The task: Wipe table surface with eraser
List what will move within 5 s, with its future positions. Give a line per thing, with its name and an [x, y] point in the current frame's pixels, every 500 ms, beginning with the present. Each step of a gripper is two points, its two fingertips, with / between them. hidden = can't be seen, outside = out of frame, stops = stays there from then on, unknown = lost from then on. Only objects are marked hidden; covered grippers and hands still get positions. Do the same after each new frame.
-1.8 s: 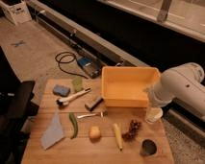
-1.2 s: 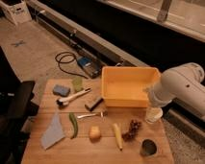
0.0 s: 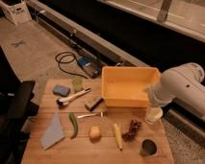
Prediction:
robot's right gripper: [147, 118]/[143, 93] [147, 117]/[143, 92] [130, 113]/[121, 89] [108, 113]/[96, 92] [107, 113]/[94, 93] [105, 111]/[91, 93] [98, 106]/[84, 92] [97, 104]/[84, 90] [96, 105]/[84, 90] [96, 107]/[85, 92] [97, 108]/[89, 97]

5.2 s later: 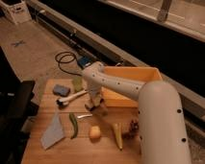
dark rectangular eraser: [94, 104] [93, 105] [90, 104] [89, 103] [90, 103] [90, 103] [87, 101] [87, 97] [91, 100] [88, 103] [86, 101]
robot's right gripper: [96, 107]/[90, 99] [93, 103]/[93, 102] [89, 103]/[88, 103] [88, 99]/[88, 98] [95, 100]/[94, 99] [91, 102]/[91, 102] [86, 100]/[85, 99] [86, 96]/[85, 95] [91, 99]/[91, 98] [85, 102]/[85, 101] [82, 99]/[82, 99]

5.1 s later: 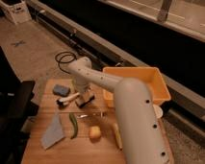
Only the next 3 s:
dark rectangular eraser: [85, 100] [91, 100] [88, 103] [88, 105] [91, 105] [94, 105] [90, 106]
robot's right gripper: [84, 99]/[83, 99] [91, 99]/[90, 98] [90, 102]/[89, 101] [83, 104]/[82, 104] [82, 100]/[81, 100] [93, 102]/[92, 101] [90, 105]/[90, 104]

